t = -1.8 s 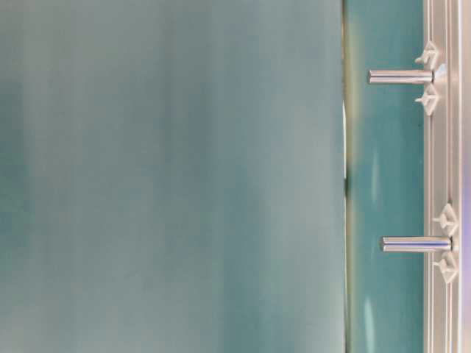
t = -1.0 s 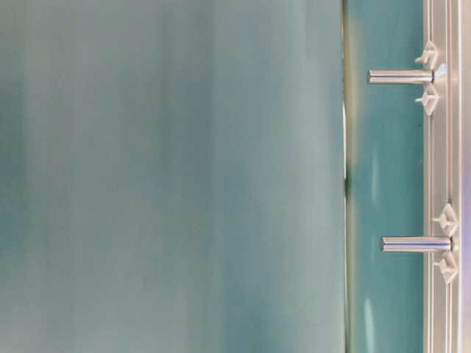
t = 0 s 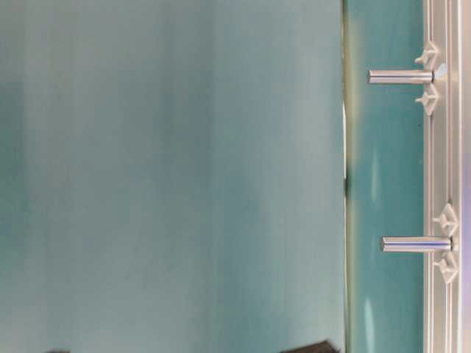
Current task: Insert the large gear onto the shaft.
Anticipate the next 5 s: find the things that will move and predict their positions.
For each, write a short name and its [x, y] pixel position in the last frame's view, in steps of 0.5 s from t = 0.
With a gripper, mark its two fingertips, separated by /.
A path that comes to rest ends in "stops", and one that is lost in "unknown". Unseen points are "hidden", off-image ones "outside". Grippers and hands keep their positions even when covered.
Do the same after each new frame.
robot's left gripper: [314, 344]/[315, 347] [391, 300]/[394, 302] outside outside outside outside outside outside outside outside outside

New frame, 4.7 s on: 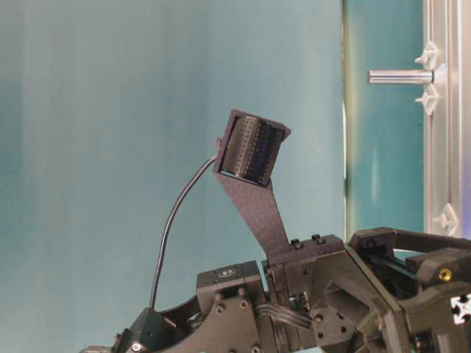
large blue gear: hidden hidden hidden hidden hidden hidden hidden hidden [464, 245] [365, 212] [316, 164]
robot's left gripper: outside outside outside outside outside outside outside outside [390, 220]/[435, 233] [293, 182]/[314, 194] [263, 142]/[280, 149]

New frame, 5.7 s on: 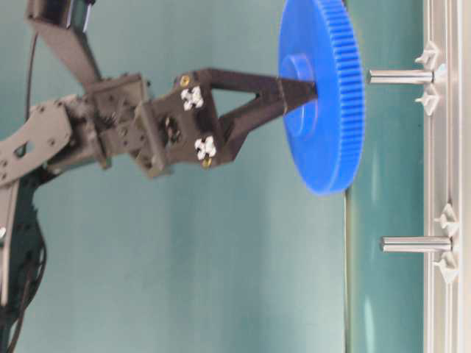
large blue gear: [322, 90] [331, 68] [347, 64] [372, 70] [372, 72] [371, 75] [371, 75] [371, 74] [376, 74] [420, 76] [420, 76]
robot's left gripper: [276, 77]/[298, 76] [290, 50]/[314, 48] [308, 55]/[334, 53] [334, 57]/[364, 53] [335, 79]/[363, 76] [329, 71]/[357, 67] [327, 70]/[355, 64] [327, 70]/[354, 63] [326, 68]/[358, 59] [323, 60]/[354, 50] [322, 62]/[354, 51]

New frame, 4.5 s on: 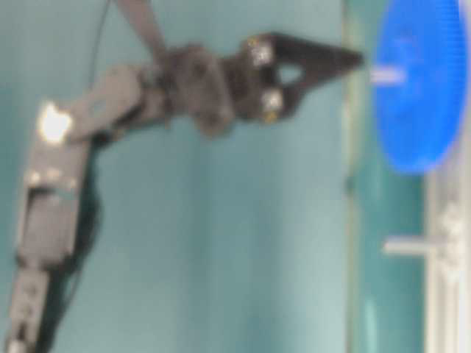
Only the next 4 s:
robot's left gripper: [323, 60]/[354, 50] [322, 62]/[354, 51] [288, 59]/[312, 40] [269, 78]/[287, 57] [264, 77]/[281, 55] [263, 76]/[280, 54] [262, 76]/[279, 54] [245, 73]/[258, 51] [244, 72]/[257, 50]

